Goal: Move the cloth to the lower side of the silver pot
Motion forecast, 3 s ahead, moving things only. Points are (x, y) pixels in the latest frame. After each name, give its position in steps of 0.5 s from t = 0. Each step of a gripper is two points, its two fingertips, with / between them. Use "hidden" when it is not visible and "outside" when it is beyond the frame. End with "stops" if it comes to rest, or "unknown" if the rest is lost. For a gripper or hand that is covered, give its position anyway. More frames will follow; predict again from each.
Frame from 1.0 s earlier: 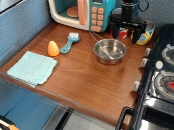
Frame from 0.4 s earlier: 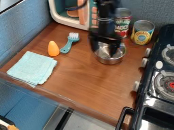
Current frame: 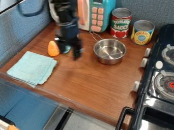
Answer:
light blue cloth: (33, 68) (33, 68) (33, 68) (41, 71) (59, 77) (79, 84) (90, 87)
black robot gripper: (62, 53)/(75, 60) (35, 56)/(47, 63) (30, 62)/(43, 70) (38, 67)/(51, 75) (55, 72)/(70, 79) (73, 77)/(90, 85) (84, 80)/(103, 88)

